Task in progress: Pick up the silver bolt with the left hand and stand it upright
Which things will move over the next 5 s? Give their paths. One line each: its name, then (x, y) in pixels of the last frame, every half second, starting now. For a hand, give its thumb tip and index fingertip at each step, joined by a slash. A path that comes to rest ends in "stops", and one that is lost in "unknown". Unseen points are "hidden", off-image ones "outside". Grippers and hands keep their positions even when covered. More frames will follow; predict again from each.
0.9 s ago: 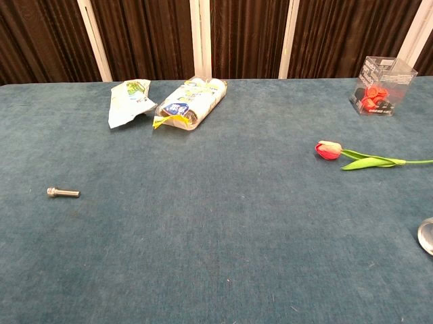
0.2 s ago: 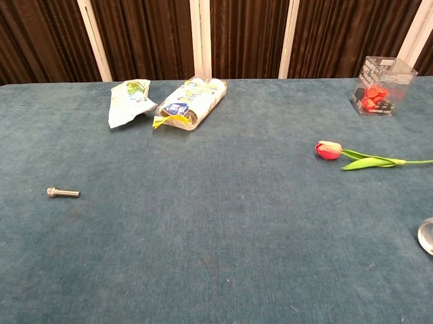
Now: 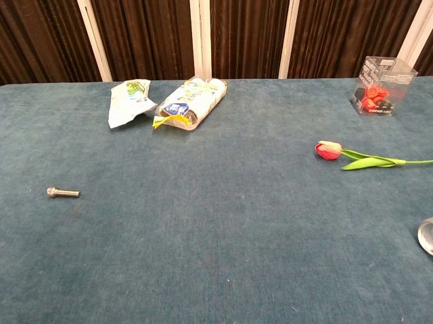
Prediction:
left robot hand: outside outside (8, 166)/(44, 113) (55, 196)/(85, 158) (73, 200)/(90, 178) (73, 197)/(84, 182) (74, 196)/(81, 186) (76, 200)/(83, 189) (73, 198)/(78, 189) stops

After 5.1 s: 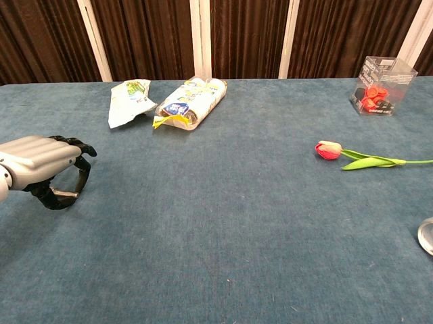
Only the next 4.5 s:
silver bolt: (62, 193) (63, 185) (63, 166) (58, 155) (60, 162) (57, 169) (54, 177) (53, 182) stops
left robot hand: (74, 199)/(77, 192) (71, 189)/(75, 182) (64, 166)/(67, 158) (57, 154)/(59, 146) (56, 158)/(58, 151) (53, 163)/(55, 157) (51, 171)/(53, 165) (47, 173)/(51, 168) (36, 165)/(48, 151) (0, 130)/(14, 107)

